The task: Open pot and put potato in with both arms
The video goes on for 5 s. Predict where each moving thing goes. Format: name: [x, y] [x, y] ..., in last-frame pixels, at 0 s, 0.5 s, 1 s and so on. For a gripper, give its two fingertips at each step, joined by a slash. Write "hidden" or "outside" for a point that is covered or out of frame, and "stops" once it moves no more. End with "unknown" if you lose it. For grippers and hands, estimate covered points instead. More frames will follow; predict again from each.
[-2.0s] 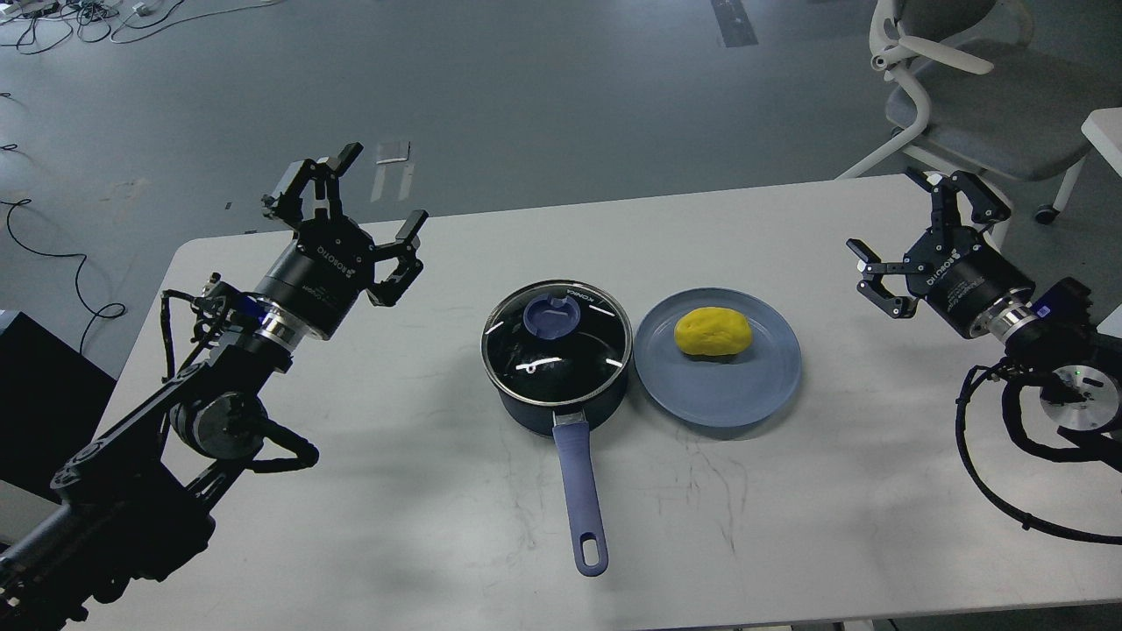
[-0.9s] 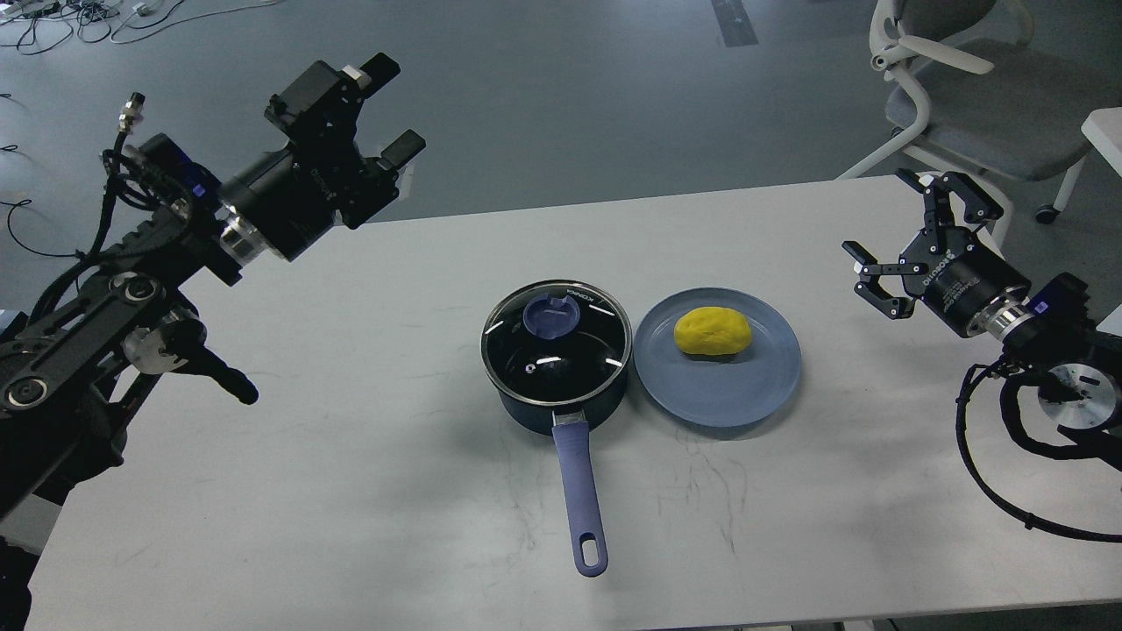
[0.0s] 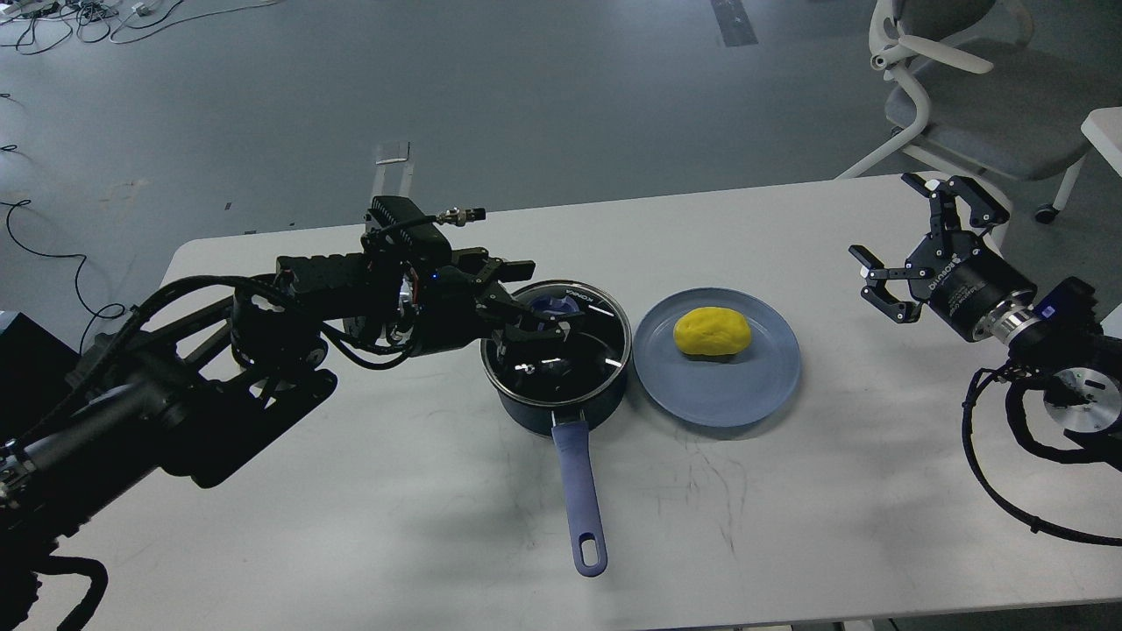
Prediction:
glass lid with blue knob: [556, 342] [556, 342] [557, 341] [557, 340] [466, 297] [360, 351] [329, 402] [342, 410] stops
robot's left gripper: [586, 319]/[540, 271] [595, 336]/[549, 293] [592, 339]/[547, 297] [585, 317]/[572, 304] [517, 260]/[502, 246] [348, 346]/[331, 333] [350, 373]/[330, 361] [368, 391]/[327, 369] [358, 354]/[308, 339] [254, 57]/[276, 129] outside/[240, 42]
robot's right gripper: [912, 175]/[860, 240] [912, 180]/[860, 245] [911, 180]/[860, 246] [904, 185]/[856, 251] [903, 187]/[855, 253] [900, 192]/[853, 258] [898, 195]/[852, 260] [897, 198]/[852, 263] [902, 195]/[857, 261] [835, 112]/[835, 179] [707, 241]/[760, 210]

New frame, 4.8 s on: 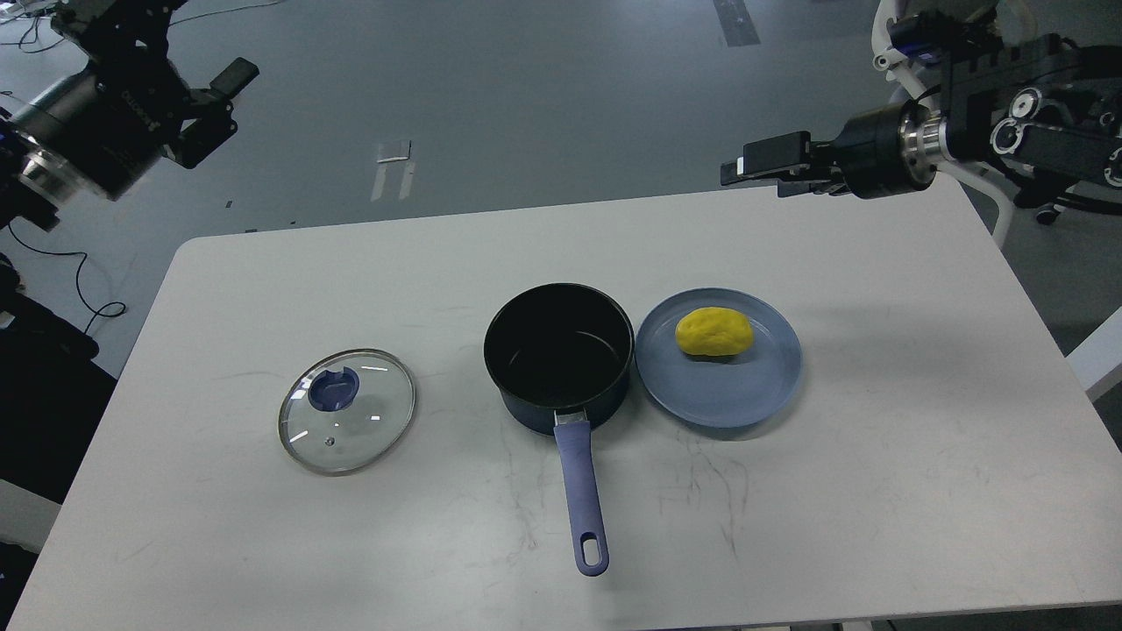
yellow potato: [712, 331] [712, 331] [712, 331] [711, 330] [708, 330] [709, 288] [614, 289] [598, 293] [594, 297] [578, 308] [551, 324]
robot's left gripper: outside/[243, 45] outside/[245, 47] outside/[254, 57] outside/[254, 59] outside/[255, 61] outside/[256, 62] outside/[264, 63] stops
robot's right gripper: [725, 179]/[779, 187] [694, 294]/[734, 243] [707, 334]/[740, 280] [704, 353]/[737, 301] [708, 339]/[717, 327] [708, 313]/[712, 306] [618, 287]/[624, 279] [613, 298]/[620, 289] [595, 315]/[604, 306] [569, 337]/[606, 307] [560, 334]/[607, 299]

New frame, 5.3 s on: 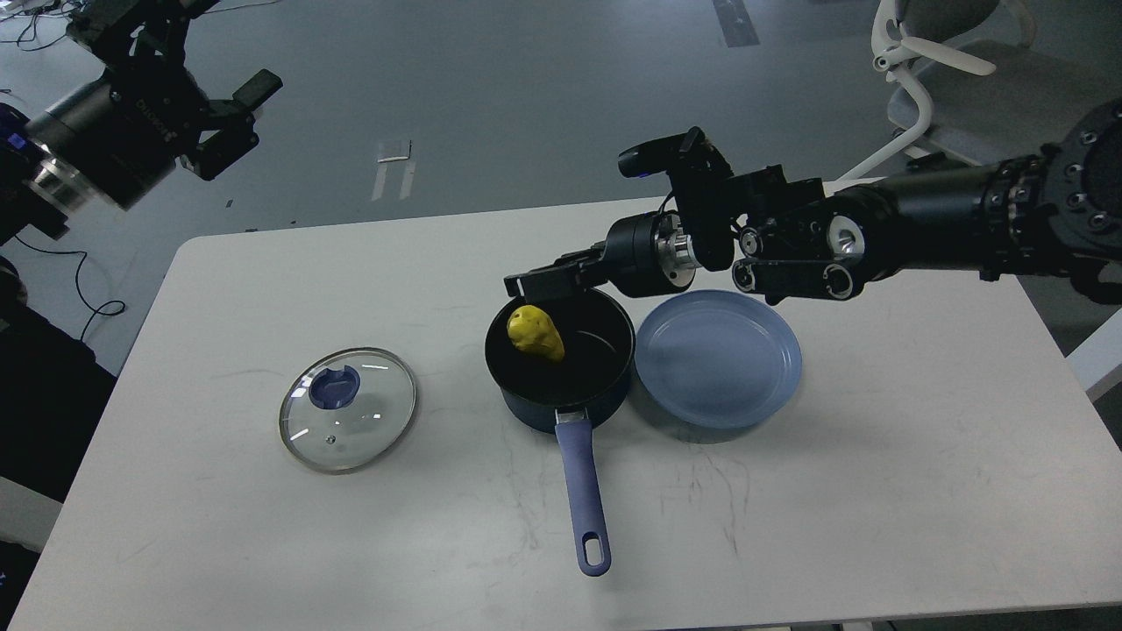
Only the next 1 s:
robot's left gripper: outside/[265, 57] [234, 9]/[289, 93] [259, 68]/[320, 138]
robot's right gripper: [512, 284]/[565, 264] [687, 73]/[696, 139] [836, 101]/[785, 172]

